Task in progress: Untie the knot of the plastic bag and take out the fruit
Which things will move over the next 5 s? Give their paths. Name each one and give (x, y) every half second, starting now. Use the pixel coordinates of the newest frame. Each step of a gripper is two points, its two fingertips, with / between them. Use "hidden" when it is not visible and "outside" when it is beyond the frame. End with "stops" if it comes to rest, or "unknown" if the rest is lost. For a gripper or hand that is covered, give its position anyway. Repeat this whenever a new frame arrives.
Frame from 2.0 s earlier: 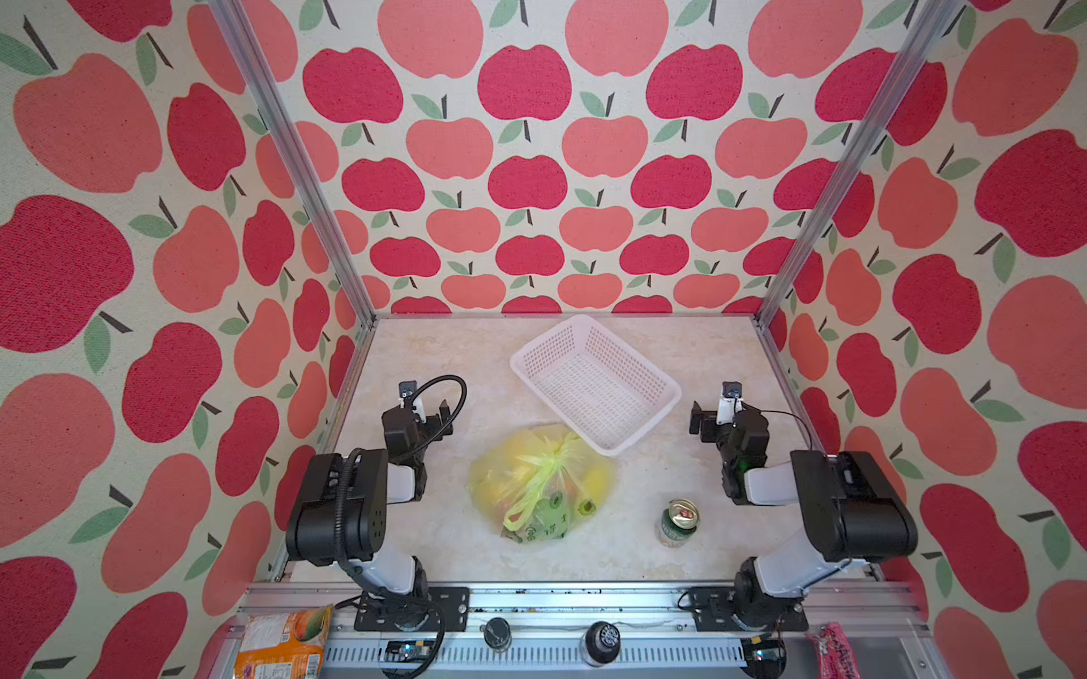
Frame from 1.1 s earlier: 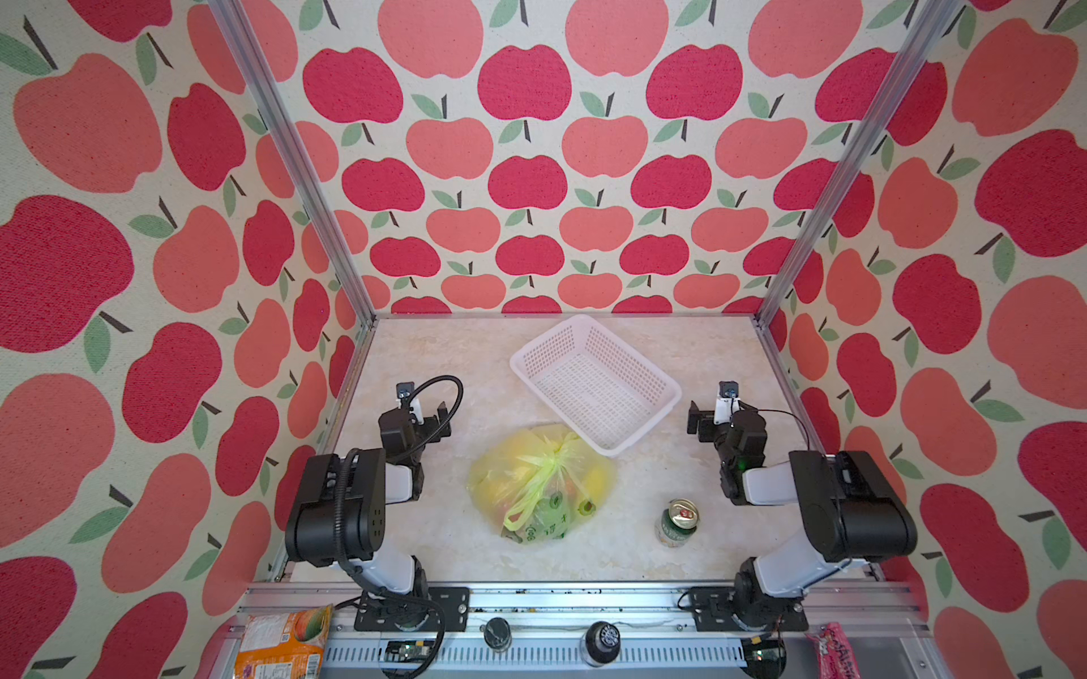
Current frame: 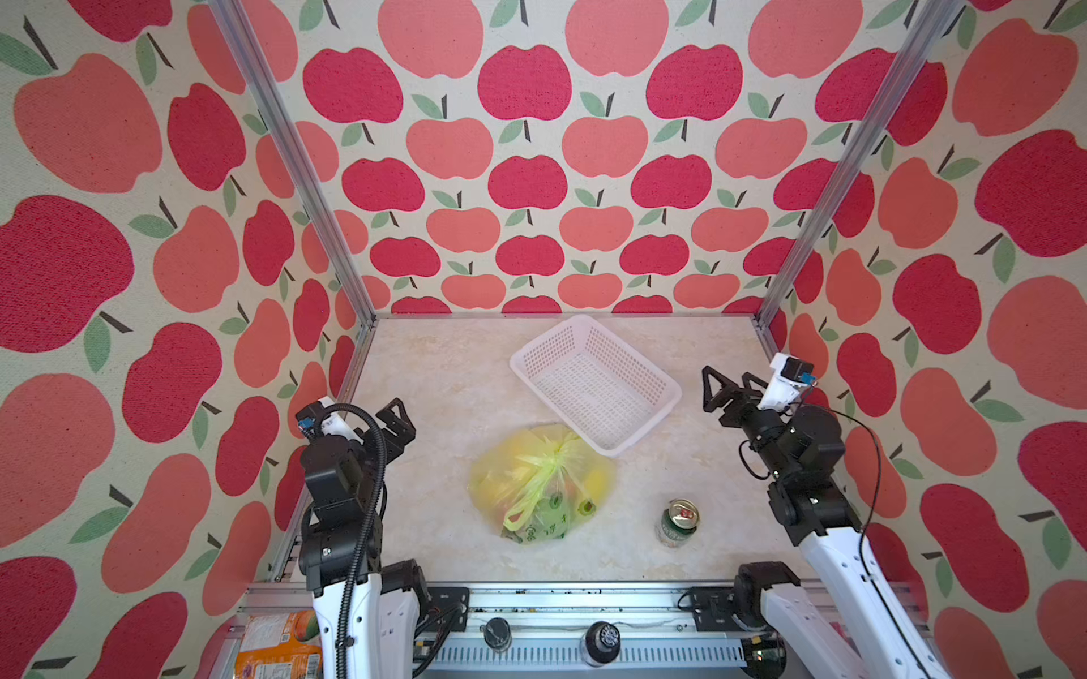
yellow plastic bag: (542, 480) (542, 480) (542, 480) (542, 480) (536, 478) (532, 475) (532, 475) (532, 475) (531, 473) (527, 469) (519, 462)
green fruit: (547, 516) (547, 516) (547, 516) (547, 516) (543, 513) (540, 511) (540, 511) (540, 511) (538, 509) (533, 505) (523, 499)
long yellow fruit: (591, 485) (591, 485) (591, 485) (591, 485) (586, 486) (583, 487) (583, 487) (583, 487) (578, 487) (572, 486) (562, 484)
pink fruit: (508, 514) (508, 514) (508, 514) (508, 514) (506, 513) (504, 513) (504, 513) (504, 513) (503, 509) (498, 504) (488, 496)
robot's left gripper: (361, 430)/(399, 401) (438, 432)/(470, 425) (479, 443)/(517, 449) (490, 449)/(530, 457) (496, 445)/(498, 445) (447, 424)/(449, 424) (444, 429)/(461, 425) (469, 444)/(509, 446) (495, 448)/(500, 448) (478, 420)/(479, 420) (472, 415)/(474, 415)
robot's right gripper: (705, 369)/(742, 375) (595, 413)/(628, 390) (602, 425)/(635, 399) (601, 433)/(631, 406) (597, 435)/(628, 407) (581, 435)/(609, 408) (552, 453)/(577, 419) (557, 451)/(583, 414) (559, 454)/(586, 416) (556, 454)/(581, 419) (526, 451)/(547, 419)

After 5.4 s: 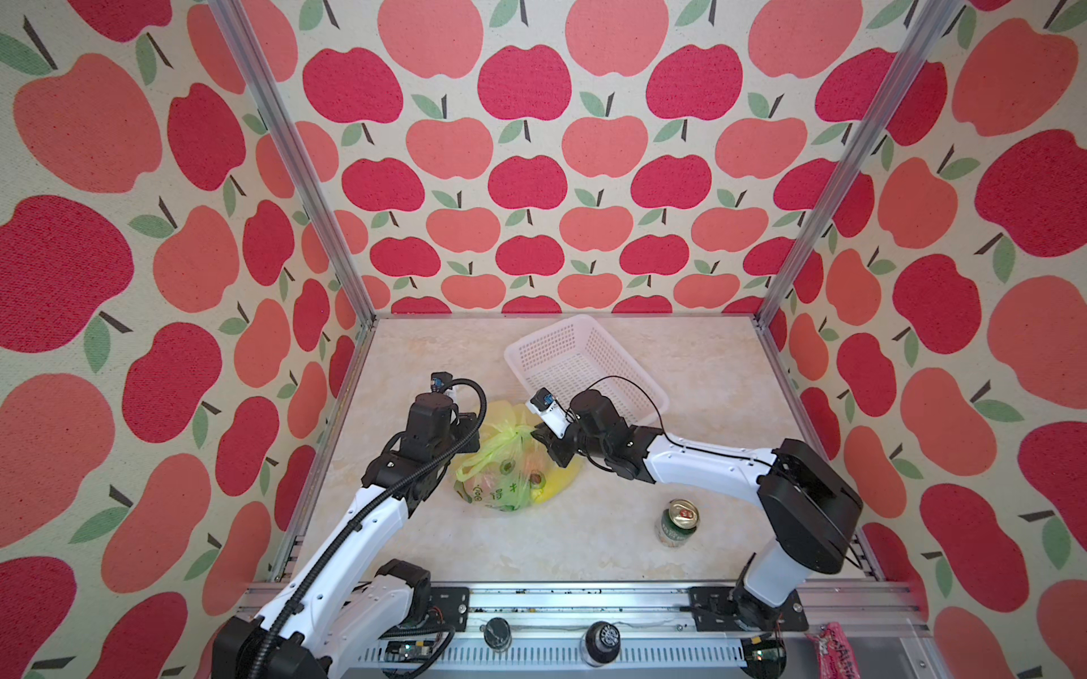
orange fruit: (533, 463) (523, 460) (521, 450) (522, 449) (523, 449) (523, 448) (521, 449) stops
round yellow fruit: hidden (484, 457) (489, 450) (494, 446) (498, 442) (500, 440) (494, 440) (489, 440) stops
robot's left gripper: (468, 417)/(470, 417) (418, 426)/(419, 426) (404, 436)/(406, 435) (419, 428)/(420, 427) (400, 432)/(423, 417) (448, 424)/(491, 421) (473, 426)/(475, 426) (434, 419)/(436, 419) (426, 424)/(438, 420) (424, 426)/(463, 417) (438, 411)/(484, 409)
robot's right gripper: (533, 435)/(536, 430) (549, 429)/(550, 428) (574, 420)/(575, 419) (593, 416)/(594, 415) (575, 426)/(595, 408) (538, 415)/(566, 390) (547, 416)/(553, 411) (580, 406)/(585, 403) (588, 406)/(599, 400) (568, 411)/(601, 385) (523, 392)/(553, 368)

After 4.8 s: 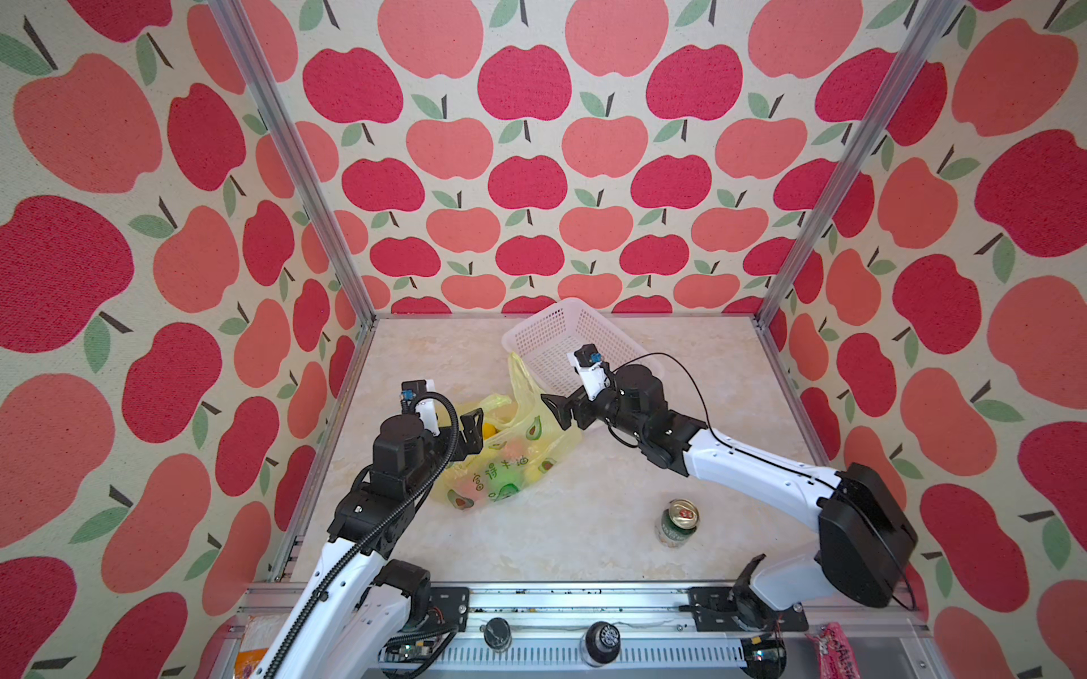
yellow plastic bag: (503, 443) (503, 443) (503, 443) (503, 443) (503, 443) (504, 443) (505, 443) (497, 437) (474, 417) (447, 379) (449, 385)
green fruit: (503, 479) (503, 479) (503, 479) (503, 479) (503, 479) (503, 479) (503, 479) (496, 475) (474, 456) (451, 408) (458, 400)
orange fruit: (515, 452) (515, 452) (515, 452) (515, 452) (515, 452) (515, 452) (515, 452) (510, 449) (490, 430) (455, 380) (455, 381)
long yellow fruit: (540, 465) (540, 465) (540, 465) (540, 465) (540, 465) (540, 465) (540, 465) (533, 463) (512, 448) (482, 394) (477, 381)
pink fruit: (467, 487) (467, 487) (467, 487) (467, 487) (467, 487) (467, 487) (468, 487) (460, 480) (440, 459) (421, 420) hidden
round yellow fruit: (484, 435) (484, 435) hidden (484, 435) (484, 435) hidden hidden hidden (462, 421) (447, 363) (433, 368)
robot's left gripper: (436, 415)/(481, 411) (436, 414)/(484, 412) (454, 403)/(501, 408) (468, 401)/(470, 401) (440, 397)/(487, 398) (451, 403)/(497, 407) (463, 395)/(510, 403) (463, 402)/(479, 404) (392, 341)/(393, 340) (375, 313)/(376, 312) (462, 412)/(463, 412)
robot's right gripper: (542, 396)/(574, 370) (531, 386)/(538, 380) (537, 386)/(538, 386) (520, 391)/(547, 367) (519, 375)/(534, 366) (534, 371)/(535, 371) (536, 369)/(537, 369) (540, 370)/(540, 370) (527, 328)/(527, 327) (502, 289)/(503, 289) (521, 372)/(549, 352)

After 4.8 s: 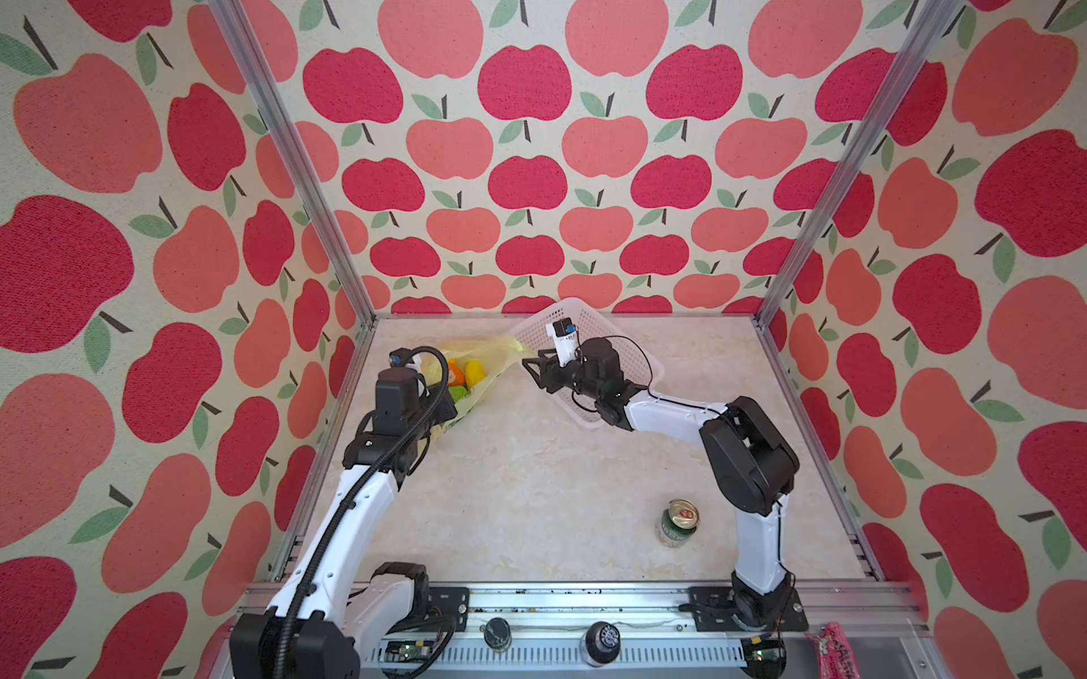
yellow plastic bag: (448, 380) (450, 392) (450, 397) (450, 397) (456, 403) (467, 414) (474, 419) (477, 418) (476, 415) (478, 395) (480, 409)
green fruit: (455, 394) (461, 408) (464, 414) (464, 414) (465, 419) (469, 427) (472, 429) (472, 431) (473, 430) (480, 422) (486, 425)
orange fruit: (453, 373) (458, 393) (460, 401) (460, 401) (464, 402) (470, 404) hidden hidden hidden (489, 401) (496, 402)
long yellow fruit: (474, 373) (481, 393) (484, 401) (484, 401) (486, 401) (491, 402) (494, 404) hidden (490, 403) (470, 404) hidden
pink fruit: hidden hidden hidden hidden hidden (445, 448) hidden hidden hidden (453, 414) hidden
robot's left gripper: (446, 390)/(447, 389) (449, 428)/(451, 427) (439, 437)/(441, 436) (440, 437)/(441, 437) (419, 432)/(441, 426) (351, 368)/(394, 351) (446, 377)/(492, 380) (446, 409)/(493, 416) (459, 393)/(461, 394) (447, 313)/(449, 313) (483, 359)/(485, 359)
robot's right gripper: (522, 360)/(538, 353) (502, 359)/(533, 328) (502, 392)/(524, 357) (504, 418)/(520, 376) (517, 389)/(517, 387) (544, 382)/(545, 381) (548, 382)/(549, 381) (550, 377)/(551, 376) (549, 379)/(550, 378) (543, 387)/(558, 366) (542, 392)/(567, 361)

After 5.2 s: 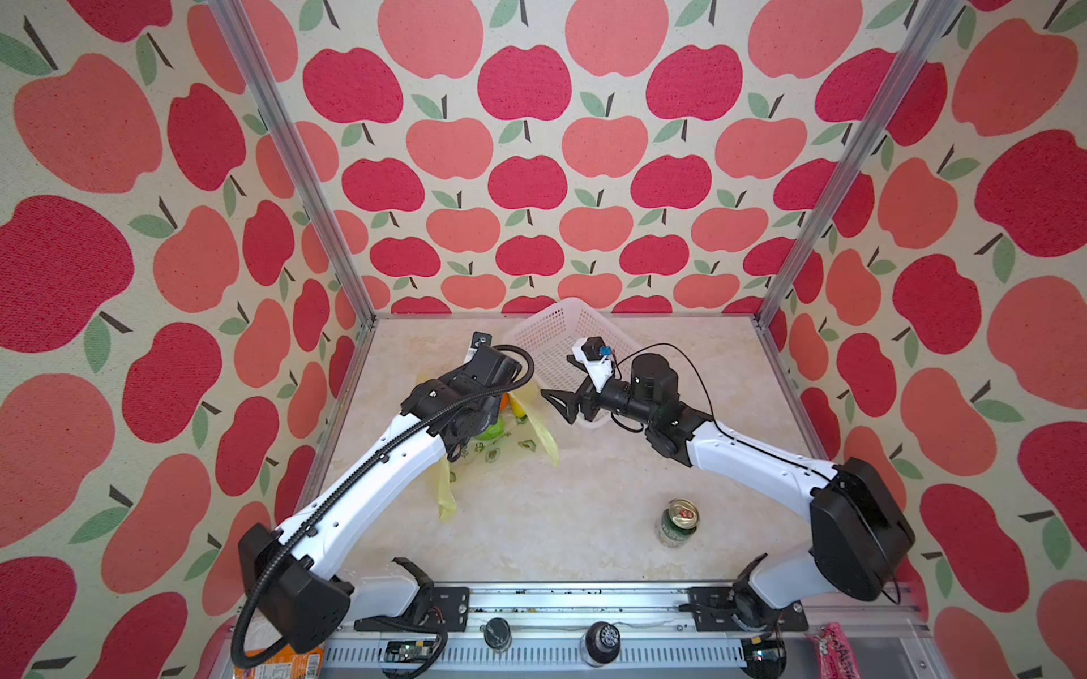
white plastic basket: (583, 362) (583, 362) (583, 362) (583, 362) (583, 362) (583, 362) (583, 362) (585, 367) (603, 401) (613, 412) (613, 412)
long yellow fruit: hidden hidden hidden hidden (469, 428) (472, 436) (477, 448) stops
robot's left gripper: (469, 392)/(471, 392) (488, 426)/(490, 426) (491, 415)/(493, 416) (450, 408)/(491, 409) (463, 360)/(465, 360) (454, 338)/(456, 338) (458, 396)/(460, 396) (453, 419)/(455, 419) (465, 420)/(466, 420) (471, 411)/(472, 411) (473, 411)/(474, 411)
robot's right gripper: (542, 391)/(567, 359) (532, 414)/(550, 377) (511, 403)/(524, 376) (528, 382)/(528, 381) (527, 395)/(547, 365) (599, 345)/(636, 328) (620, 347)/(656, 339) (639, 382)/(670, 378) (658, 435)/(690, 433) (662, 430)/(696, 427) (546, 466)/(567, 439)

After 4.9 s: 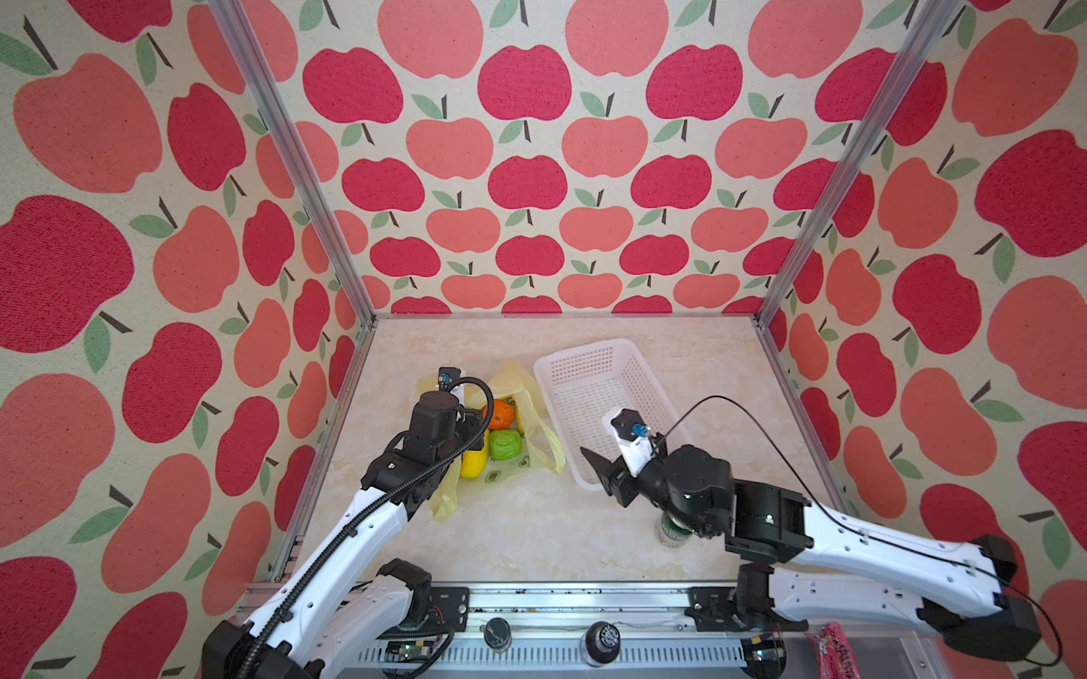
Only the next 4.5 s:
green fruit: (504, 443) (504, 443) (505, 445) (506, 446) (506, 446) (508, 446) (505, 448) (498, 454) (519, 441) (567, 397)
robot's right gripper: (581, 449)/(605, 426) (489, 484)/(501, 464) (491, 456)/(505, 440) (503, 449)/(522, 430) (486, 460)/(515, 432) (492, 459)/(518, 436) (495, 452)/(517, 433) (478, 473)/(497, 449) (498, 467)/(517, 438) (601, 378)/(628, 365)

